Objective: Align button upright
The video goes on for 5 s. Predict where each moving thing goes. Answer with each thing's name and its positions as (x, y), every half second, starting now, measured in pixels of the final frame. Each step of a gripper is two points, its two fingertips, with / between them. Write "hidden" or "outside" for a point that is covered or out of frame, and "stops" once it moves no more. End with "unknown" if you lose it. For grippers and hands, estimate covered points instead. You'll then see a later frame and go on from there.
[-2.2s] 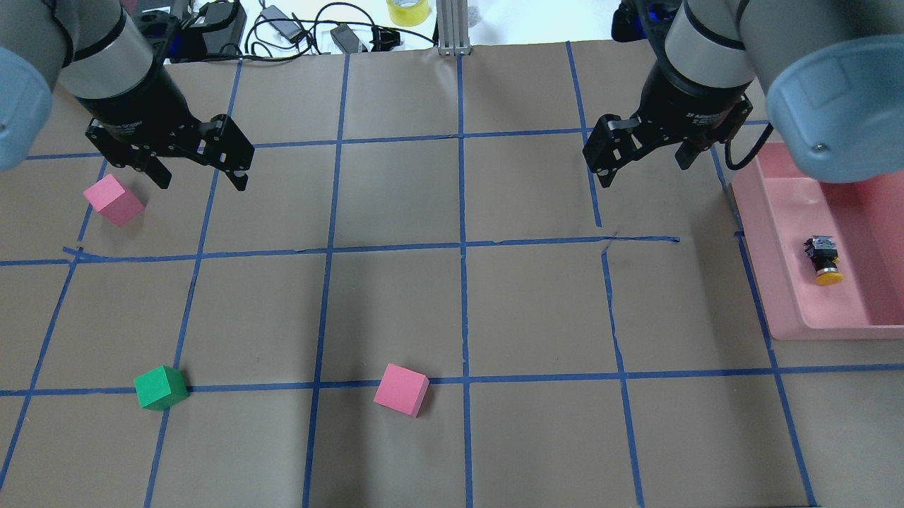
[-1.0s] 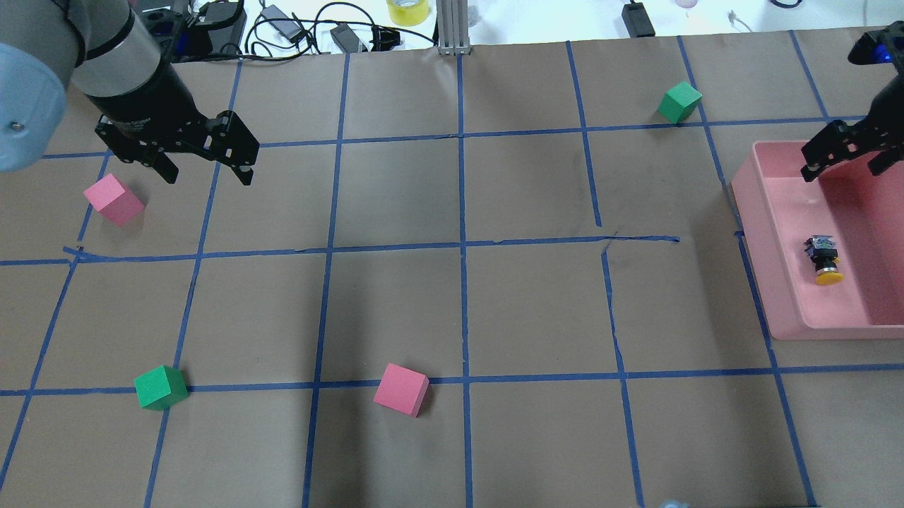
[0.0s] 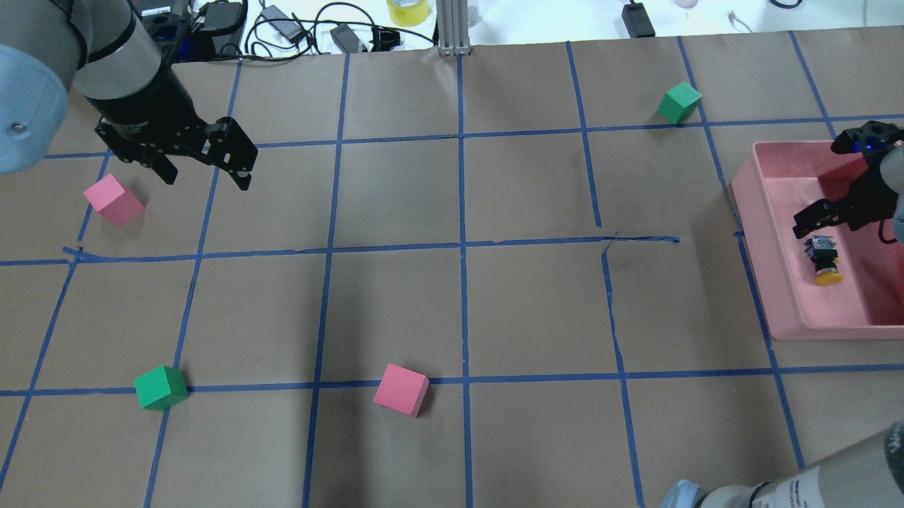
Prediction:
yellow-capped black push button: (823, 260) (823, 260) (823, 260) (823, 260) (823, 260) (824, 256) (824, 246) (825, 237) (794, 203) (714, 168) (570, 189)
robot's right gripper: (800, 232)/(851, 225) (794, 236)/(844, 230) (794, 241)/(844, 235) (795, 244)/(847, 241) (795, 252)/(848, 251) (800, 256)/(843, 255) (809, 254)/(832, 254) (817, 229)/(840, 228) (813, 194)/(838, 193) (708, 161)/(732, 160) (546, 186)/(569, 183)

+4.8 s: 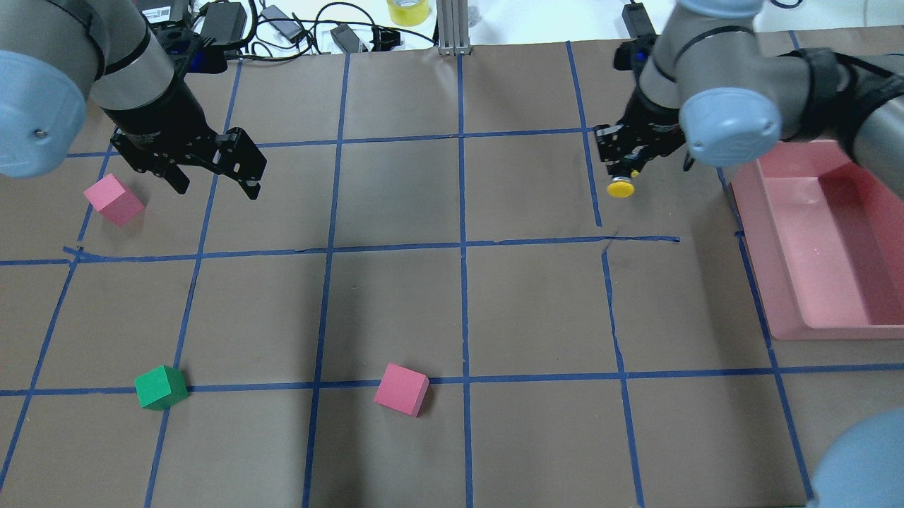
yellow-capped black push button: (620, 172) (505, 211) (453, 239) (452, 248) stops
robot's left gripper: (187, 190)/(253, 194) (188, 191)/(254, 196) (190, 194)/(255, 200) (191, 195)/(256, 200) (191, 197)/(256, 202) (193, 201)/(258, 205) (194, 205)/(258, 210) (205, 206)/(268, 209) (226, 197)/(286, 200) (254, 200)/(313, 195) (314, 196)/(369, 191)
robot's right gripper: (616, 169)/(640, 167) (478, 215)/(499, 211) (440, 243)/(460, 238) (441, 247)/(461, 242) (442, 249)/(463, 243) (436, 249)/(466, 241) (457, 217)/(509, 205) (532, 180)/(595, 176) (597, 152)/(669, 151) (625, 149)/(701, 144) (622, 155)/(698, 149)

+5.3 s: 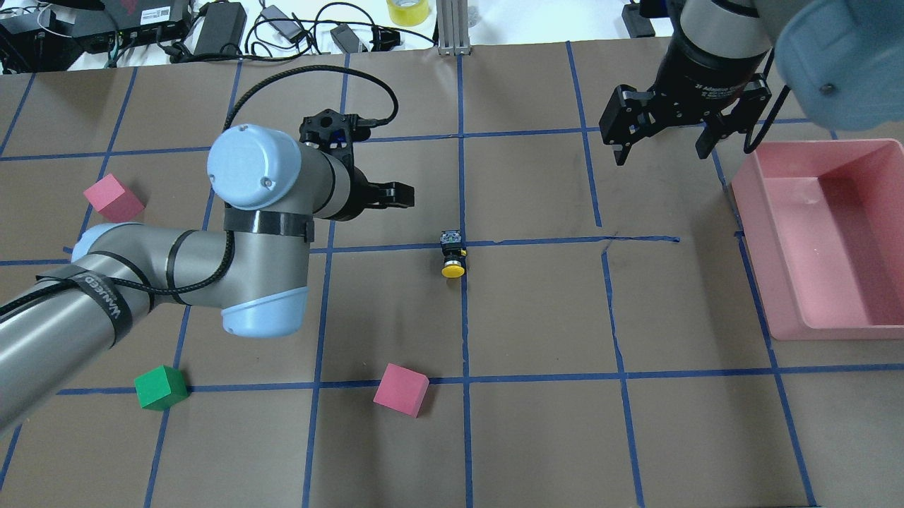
yellow-capped black push button: (453, 254) (453, 254) (453, 254) (452, 253) (450, 252) (451, 246) (455, 239) (459, 234) (465, 243) stops
robot's left gripper: (350, 203)/(403, 201) (392, 231)/(444, 232) (419, 259)/(468, 257) (427, 257)/(471, 255) (440, 254)/(460, 253) (446, 252)/(466, 245) (448, 258)/(462, 244) (459, 241)/(466, 222) (471, 251)/(476, 232) (471, 261)/(476, 243) (456, 262)/(466, 226)
robot's right gripper: (620, 159)/(696, 154) (619, 164)/(694, 159) (619, 165)/(693, 160) (619, 167)/(694, 161) (619, 171)/(693, 165) (619, 171)/(693, 166) (619, 172)/(693, 166) (619, 172)/(693, 166) (619, 176)/(693, 170) stops

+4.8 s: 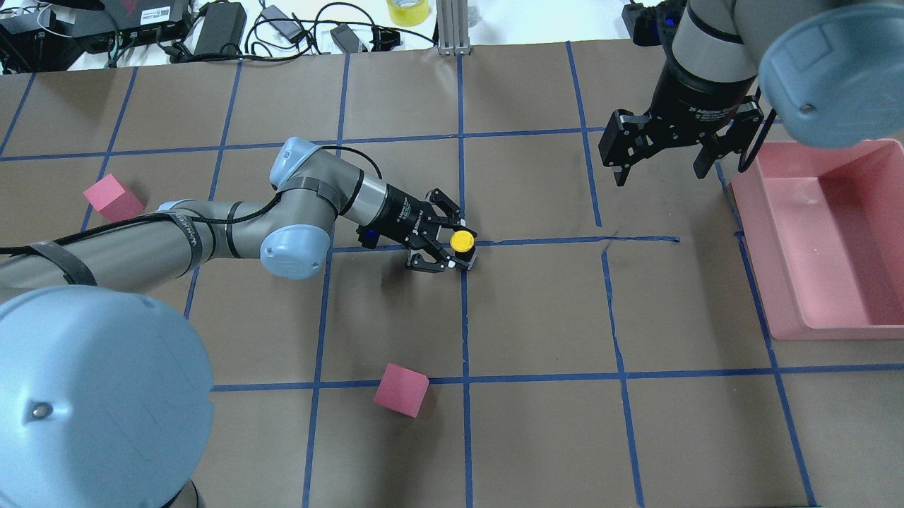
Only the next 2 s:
robot's left gripper: (467, 265)/(474, 238) (428, 248)/(441, 202) (351, 216)/(384, 175) (273, 151)/(331, 129) (205, 139)/(273, 133)

